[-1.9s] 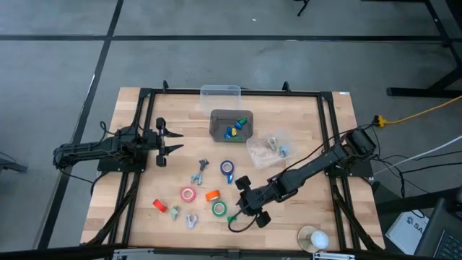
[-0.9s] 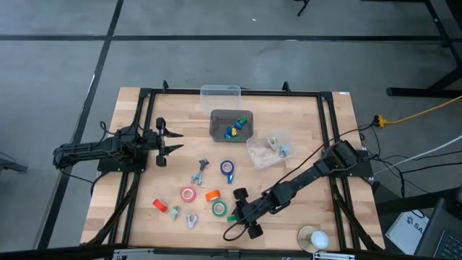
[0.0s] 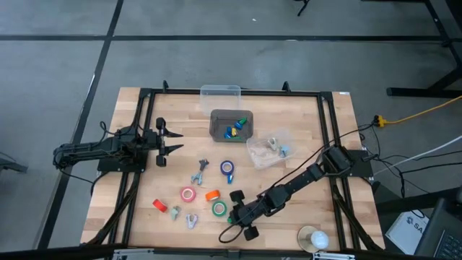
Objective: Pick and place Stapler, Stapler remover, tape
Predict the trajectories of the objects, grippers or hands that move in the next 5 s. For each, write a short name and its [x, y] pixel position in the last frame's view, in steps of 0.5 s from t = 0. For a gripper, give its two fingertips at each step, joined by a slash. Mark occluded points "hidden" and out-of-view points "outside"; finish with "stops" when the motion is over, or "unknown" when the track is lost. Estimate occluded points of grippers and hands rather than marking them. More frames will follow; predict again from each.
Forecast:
green mini stapler: [232, 220] [230, 212] [230, 192] [222, 177] hidden hidden hidden hidden [217, 126] stops
robot's right gripper: [231, 222]/[230, 219] [229, 214]/[228, 211] [229, 196]/[228, 192] [221, 181]/[220, 177] [211, 163]/[211, 160] [219, 129]/[220, 125] [220, 127]/[222, 123] [222, 129]/[224, 123] [221, 133]/[225, 123] [220, 148]/[223, 136] [228, 171]/[226, 159]

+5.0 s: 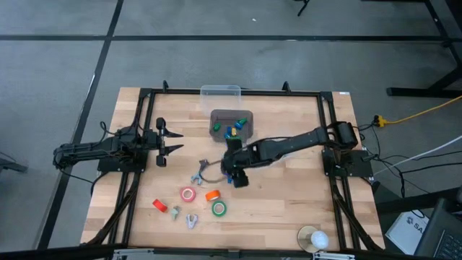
blue mini stapler: [230, 178] hidden [230, 178] hidden hidden hidden hidden hidden hidden hidden [233, 124]
robot's right gripper: [228, 171]/[226, 159] [237, 188]/[227, 181] [233, 189]/[224, 183] [232, 180]/[226, 174] [232, 180]/[226, 176] [230, 180]/[228, 178] [233, 177]/[231, 175] [231, 163]/[230, 160] [229, 130]/[228, 127] [233, 120]/[234, 115] [232, 121]/[234, 114]

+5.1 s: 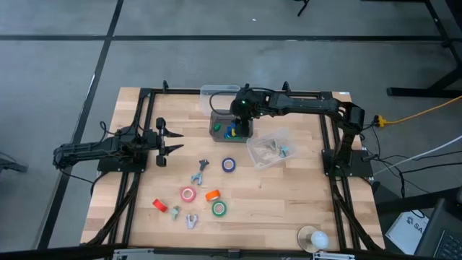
robot's right gripper: [232, 122]/[234, 113] [229, 130]/[231, 121] [219, 150]/[217, 140] [209, 160]/[209, 150] [210, 174]/[209, 164] [213, 187]/[209, 178] [218, 188]/[211, 180] [214, 185]/[207, 178] [208, 172]/[202, 168] [207, 165]/[204, 163] [207, 165]/[204, 163]

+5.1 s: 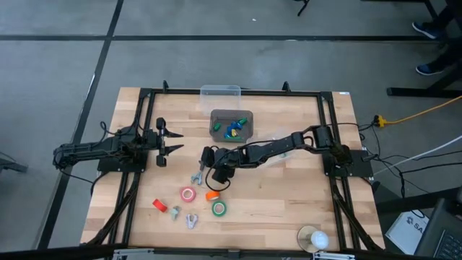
orange tape roll: [212, 195] [212, 195] [212, 195] [212, 195] [212, 195] [212, 195] [211, 194] [210, 194] [209, 193] [204, 172] [207, 134]
dark grey staple remover: [204, 164] [202, 167] [177, 168] [162, 168] stops
robot's right gripper: [207, 165]/[204, 163] [208, 164]/[206, 162] [203, 167]/[202, 164] [204, 181]/[202, 176] [203, 189]/[200, 179] [208, 197]/[204, 186] [213, 198]/[210, 188] [216, 200]/[213, 191] [213, 194]/[212, 189] [209, 174]/[207, 170] [212, 138]/[211, 132]

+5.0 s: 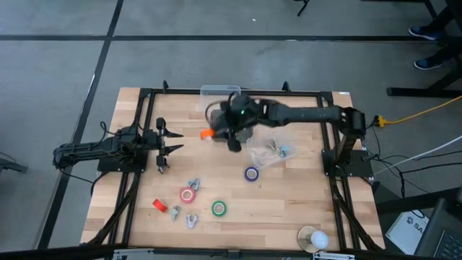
orange tape roll: [207, 134] [218, 97] [224, 95] [230, 94] [231, 98] [227, 108] [227, 108] hidden [227, 108] stops
robot's right gripper: [212, 138]/[211, 132] [221, 100]/[222, 96] [226, 96]/[228, 92] [230, 95]/[232, 91] [232, 96]/[237, 89] [231, 97]/[236, 90] [221, 104]/[225, 96] [212, 130]/[212, 120] [223, 167]/[219, 158] [235, 188]/[229, 180] [252, 203]/[246, 194]

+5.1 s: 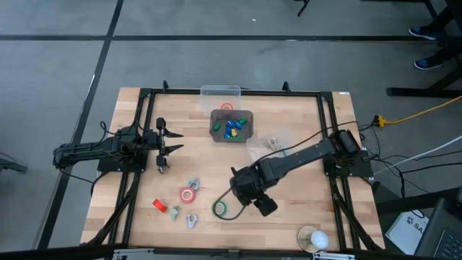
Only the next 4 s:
blue tape roll: hidden hidden hidden hidden hidden hidden hidden [211, 140] [211, 125]
robot's right gripper: [255, 203]/[249, 194] [255, 196]/[251, 186] [254, 182]/[252, 173] [255, 180]/[254, 175] [254, 181]/[254, 179] [247, 185]/[246, 183] [233, 180]/[232, 178] [218, 157]/[217, 155] [211, 131]/[211, 128]

